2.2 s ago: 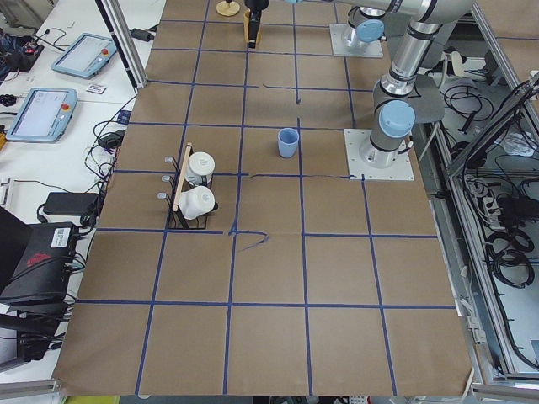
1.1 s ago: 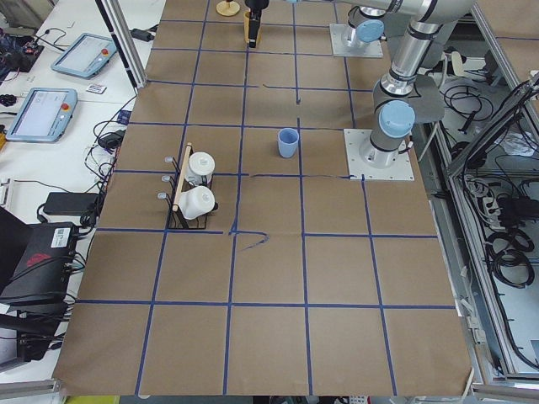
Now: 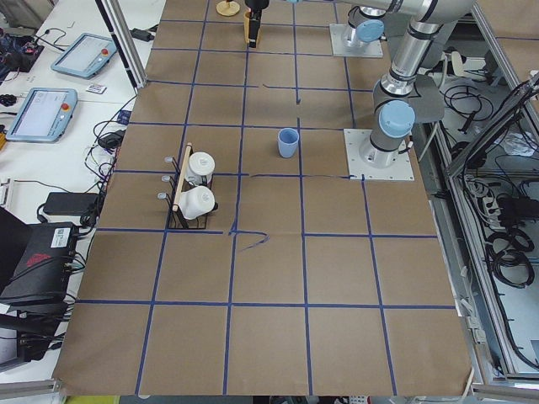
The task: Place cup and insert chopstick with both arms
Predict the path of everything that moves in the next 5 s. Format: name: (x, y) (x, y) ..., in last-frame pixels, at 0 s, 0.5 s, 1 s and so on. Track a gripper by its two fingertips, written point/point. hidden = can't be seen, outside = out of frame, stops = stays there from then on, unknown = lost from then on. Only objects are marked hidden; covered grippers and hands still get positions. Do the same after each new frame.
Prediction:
light blue cup: (288, 143) (288, 143) (288, 143) (288, 143) (288, 143) (288, 143) (285, 141) (280, 137) (258, 109) (248, 84) (246, 79)
right gripper: (253, 48)/(253, 44) (257, 60)/(257, 55) (260, 72)/(260, 67) (264, 84)/(264, 79) (274, 105)/(274, 100) (283, 126)/(283, 121) (285, 134)/(285, 130) (279, 129)/(279, 126) (258, 100)/(258, 97) (248, 74)/(248, 71) (247, 70)/(248, 66)

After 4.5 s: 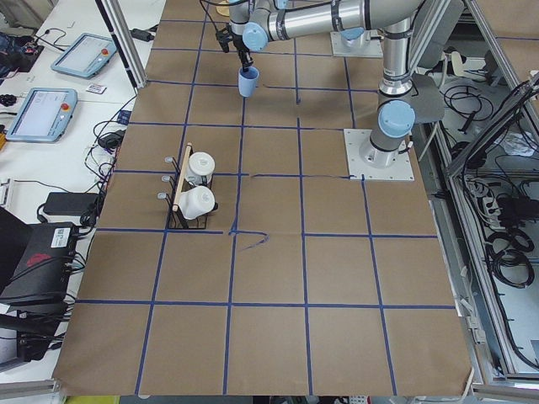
pink chopstick: hidden hidden hidden hidden hidden hidden (252, 16) (247, 10) (242, 11) (237, 28) (242, 40)
left gripper: outside outside outside outside outside outside outside outside outside (240, 8)/(240, 6) (244, 21)/(244, 19)
right gripper: (247, 72)/(247, 69) (247, 69)/(248, 66) (248, 67)/(249, 63) (250, 62)/(250, 58) (253, 57)/(253, 53) (262, 52)/(262, 48) (268, 48)/(268, 44) (260, 49)/(260, 45) stops

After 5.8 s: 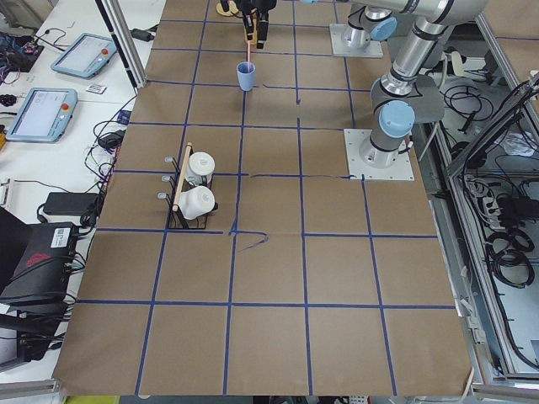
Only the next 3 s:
left gripper: (249, 41)/(249, 40) (249, 47)/(249, 44) (248, 53)/(248, 49) (245, 51)/(245, 47) outside outside outside

